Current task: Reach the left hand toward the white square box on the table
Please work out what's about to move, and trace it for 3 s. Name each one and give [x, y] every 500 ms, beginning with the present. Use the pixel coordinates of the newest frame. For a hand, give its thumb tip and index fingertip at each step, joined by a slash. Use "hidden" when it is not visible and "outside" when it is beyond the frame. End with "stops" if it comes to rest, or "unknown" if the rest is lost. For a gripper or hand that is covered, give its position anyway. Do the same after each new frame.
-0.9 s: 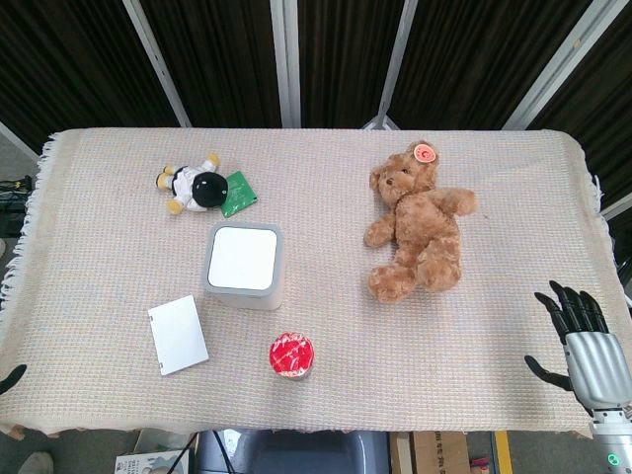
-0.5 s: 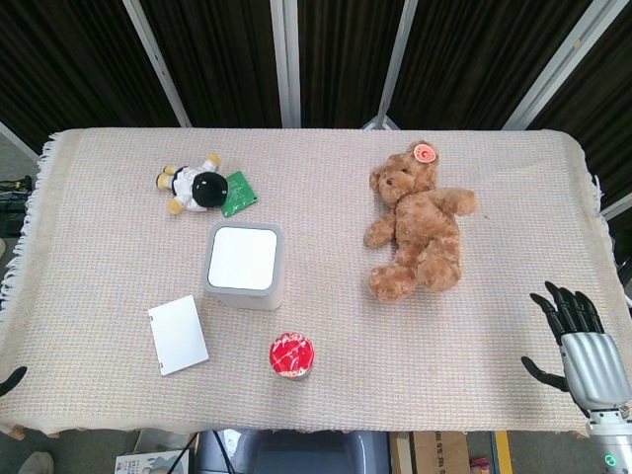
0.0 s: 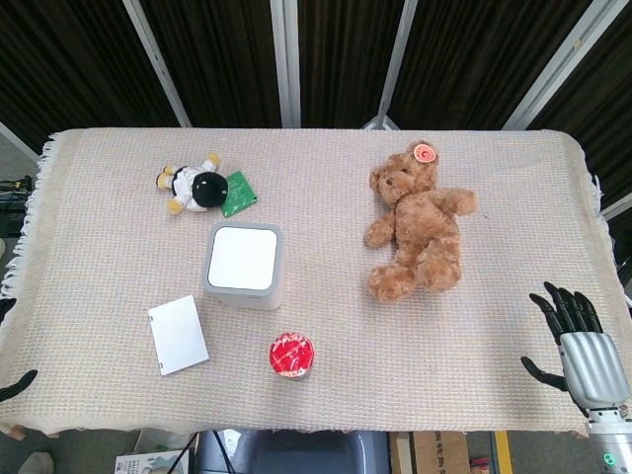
left robot hand: [36, 371]/[15, 300] [76, 316]/[79, 261] [128, 277]/[150, 236] [191, 295]/[219, 262] [214, 312]/[244, 280] [212, 312]/[241, 278] [211, 312]/[239, 276]

